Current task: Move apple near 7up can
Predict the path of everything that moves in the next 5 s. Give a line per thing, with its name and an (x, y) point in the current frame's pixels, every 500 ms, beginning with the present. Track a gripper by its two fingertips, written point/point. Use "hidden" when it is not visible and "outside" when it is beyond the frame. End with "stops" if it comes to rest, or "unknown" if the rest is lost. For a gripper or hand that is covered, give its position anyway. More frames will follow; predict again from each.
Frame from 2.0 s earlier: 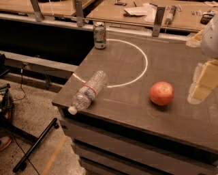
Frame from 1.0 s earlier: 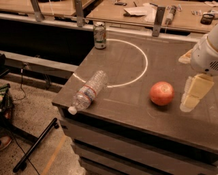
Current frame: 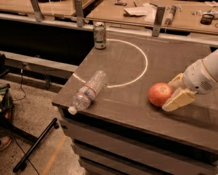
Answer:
red apple: (160, 94) (155, 93) (152, 90) (115, 80) (92, 75) (88, 72) (90, 74) (89, 73) stops
clear plastic water bottle: (89, 92) (89, 92) (89, 92) (85, 90) (78, 90) stops
robot gripper: (164, 108)/(165, 87) (160, 106)/(161, 87) (160, 101)/(161, 87) (162, 95)/(162, 89) (165, 93)/(164, 89) (166, 94)/(164, 84) (169, 100)/(165, 71) (156, 95)/(154, 64) (144, 90)/(143, 57) (130, 85)/(131, 50) (113, 80)/(116, 43)

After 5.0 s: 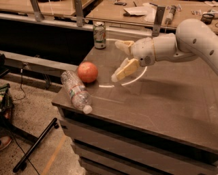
red apple: (88, 72) (88, 72) (88, 73) (88, 72) (88, 73) (88, 73) (88, 72) (87, 74) (87, 74) (94, 61) (110, 49)
robot gripper: (113, 80)/(116, 43) (113, 80)/(117, 44) (104, 84)/(111, 48) (93, 87)/(103, 53) (85, 88)/(93, 58) (85, 89)/(94, 57) (83, 87)/(91, 59) (81, 81)/(86, 64) (82, 81)/(87, 64) (89, 67)/(94, 51) (105, 54)/(110, 39)

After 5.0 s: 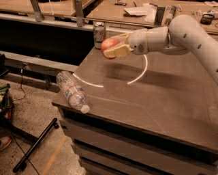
red apple: (110, 49) (123, 44) (125, 44) (120, 45) (117, 45) (116, 44) (114, 42) (112, 41) (112, 42) (113, 43) (114, 45)
robot gripper: (105, 54)/(110, 39) (118, 49)/(124, 35) (119, 48)/(125, 34) (114, 50)/(120, 36) (110, 49)/(118, 37) (109, 48)/(117, 36) (107, 45)/(114, 34) (104, 43)/(113, 33) (105, 44)/(113, 33) (104, 48)/(119, 33) (103, 51)/(124, 33)

